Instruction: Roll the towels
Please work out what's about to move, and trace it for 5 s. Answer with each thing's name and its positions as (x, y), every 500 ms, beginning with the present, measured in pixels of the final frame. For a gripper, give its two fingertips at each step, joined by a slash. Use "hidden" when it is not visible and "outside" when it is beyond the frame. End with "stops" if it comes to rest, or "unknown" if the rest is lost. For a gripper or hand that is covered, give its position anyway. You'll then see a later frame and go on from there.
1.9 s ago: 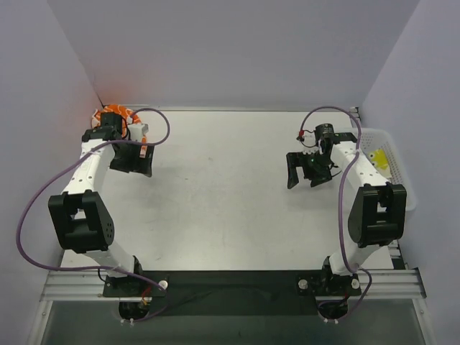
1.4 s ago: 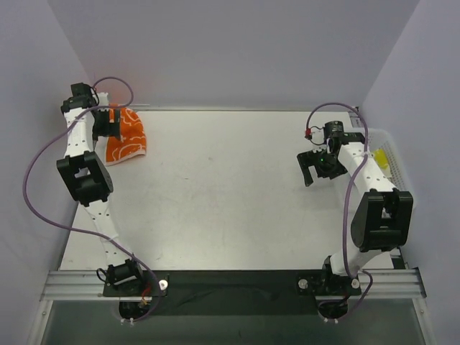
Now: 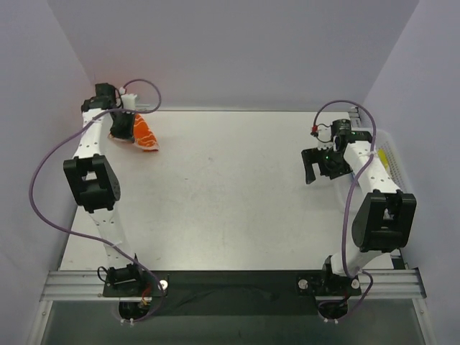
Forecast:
orange floral towel: (137, 133) (204, 166) (218, 172) (218, 172) (218, 172) (219, 172) (225, 156) (213, 115) (221, 187) (222, 191) (222, 191)
robot's left gripper: (134, 141)/(134, 141) (219, 156)/(228, 170) (164, 127)/(177, 132) (170, 141)/(182, 144) (174, 146)/(184, 149) (181, 150)/(181, 150) (172, 126)/(172, 126) (152, 90)/(152, 90) (153, 175)/(155, 179) (146, 179)/(150, 185) (164, 186)/(170, 192)
robot's right gripper: (307, 182)/(331, 178) (310, 175)/(331, 175) (287, 185)/(298, 183) (279, 198)/(290, 194) (280, 204)/(285, 201) (284, 205)/(285, 204) (296, 171)/(298, 170) (299, 121)/(301, 120) (290, 202)/(293, 195) (283, 192)/(290, 183) (269, 188)/(276, 184)

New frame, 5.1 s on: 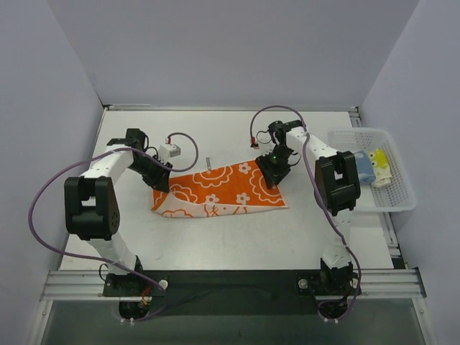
orange floral towel: (222, 191) (222, 191) (222, 191) (222, 191) (222, 191) (222, 191) (223, 192) (222, 194) (219, 199) (221, 201) (220, 195)
robot's left gripper: (166, 188)/(169, 191) (167, 194)/(172, 199) (164, 186)/(170, 192) (168, 194)/(169, 194) (159, 218)/(159, 224) (153, 198)/(154, 214) (172, 209)/(171, 226) (165, 227)/(165, 227) (154, 230)/(151, 241) (165, 197)/(167, 201) (174, 167)/(176, 169)
robot's right gripper: (269, 188)/(276, 184) (273, 189)/(280, 186) (270, 181)/(277, 178) (267, 182)/(274, 179) (269, 183)/(276, 180) (269, 186)/(276, 183) (264, 182)/(271, 179) (261, 184)/(268, 181) (261, 184)/(269, 181) (267, 191)/(274, 188) (267, 177)/(275, 175)

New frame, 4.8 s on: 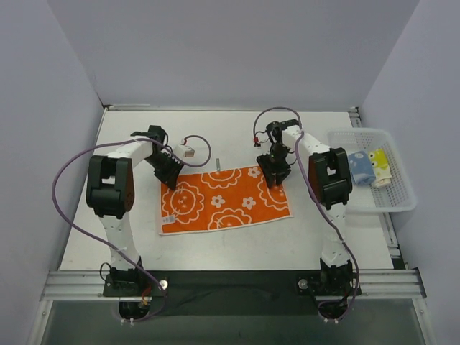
orange floral towel: (223, 201) (215, 185) (215, 185) (215, 185) (214, 185) (212, 187) stops
robot's left gripper: (173, 187)/(175, 188) (172, 162)/(177, 164) (156, 177)/(158, 178) (158, 195)/(158, 195) (154, 201)/(154, 201) (147, 196)/(155, 198) (148, 140)/(155, 143) (150, 146)/(157, 148) (152, 149)/(159, 152) (157, 153)/(163, 155) (158, 157)/(161, 159)
robot's right gripper: (270, 187)/(278, 185) (270, 171)/(278, 169) (268, 193)/(274, 191) (267, 218)/(271, 216) (273, 219)/(276, 217) (265, 203)/(276, 194) (274, 160)/(284, 157) (269, 167)/(277, 165) (271, 166)/(273, 166) stops

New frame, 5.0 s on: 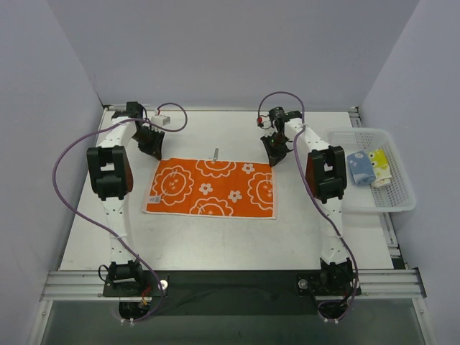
orange floral towel: (212, 188) (212, 187) (211, 178) (208, 186) (208, 193) (209, 192) (209, 196) stops
robot's left gripper: (158, 158)/(161, 159) (158, 154)/(158, 154) (153, 142)/(153, 142) (143, 162)/(143, 162) (146, 192)/(146, 192) (145, 187)/(145, 187) (143, 189)/(143, 189) (144, 197)/(144, 197) (143, 173)/(143, 173) (145, 195)/(145, 195) (145, 197)/(145, 197)
robot's right gripper: (271, 166)/(273, 165) (272, 165)/(274, 164) (274, 158)/(275, 157) (272, 176)/(274, 175) (271, 197)/(273, 196) (272, 187)/(274, 186) (274, 205)/(276, 204) (273, 204)/(275, 203) (277, 173)/(279, 172) (276, 200)/(278, 199) (275, 205)/(277, 203)

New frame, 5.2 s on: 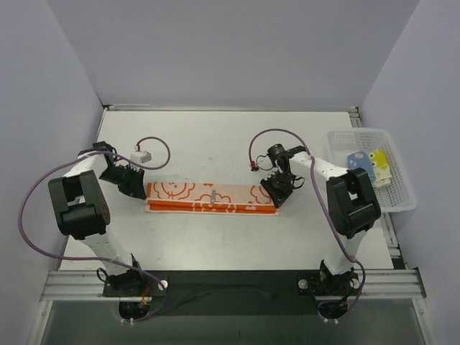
orange floral towel: (212, 198) (216, 197) (220, 195) (222, 193) (222, 193) (221, 193) (224, 192) (226, 192) (218, 194) (216, 195) (213, 195)
robot's left gripper: (145, 196)/(146, 197) (144, 195)/(148, 198) (155, 191)/(158, 192) (160, 193)/(166, 194) (159, 192)/(167, 193) (158, 192)/(169, 193) (160, 190)/(170, 190) (170, 194)/(174, 193) (177, 195)/(179, 195) stops
robot's right gripper: (276, 207)/(279, 205) (276, 206)/(282, 200) (271, 199)/(277, 197) (278, 179)/(289, 177) (280, 184)/(291, 183) (277, 187)/(284, 186) (289, 187)/(291, 187) (268, 182)/(270, 181) (244, 186)/(246, 186) (237, 187)/(239, 187) (229, 188)/(231, 188)

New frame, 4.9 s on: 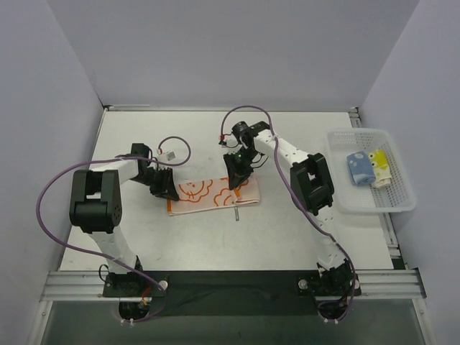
orange floral towel: (213, 195) (212, 194) (211, 194) (210, 191) (208, 188) (207, 185) (206, 185) (203, 181) (201, 179) (203, 181) (211, 194)
robot's left gripper: (176, 198)/(179, 198) (176, 198)/(179, 198) (175, 197)/(179, 197) (182, 208)/(183, 208) (182, 168)/(186, 169) (200, 173)/(203, 174) (221, 205)/(223, 205) (204, 186)/(208, 197) (205, 206)/(207, 223) (206, 216)/(206, 216) (208, 229)/(208, 229)
robot's right gripper: (231, 188)/(233, 188) (224, 190)/(226, 190) (222, 186)/(230, 185) (243, 176)/(246, 176) (244, 208)/(246, 209) (242, 189)/(246, 190) (251, 188)/(255, 190) (237, 178)/(244, 180) (213, 191)/(215, 191) (216, 201)/(217, 201) (215, 186)/(218, 186)

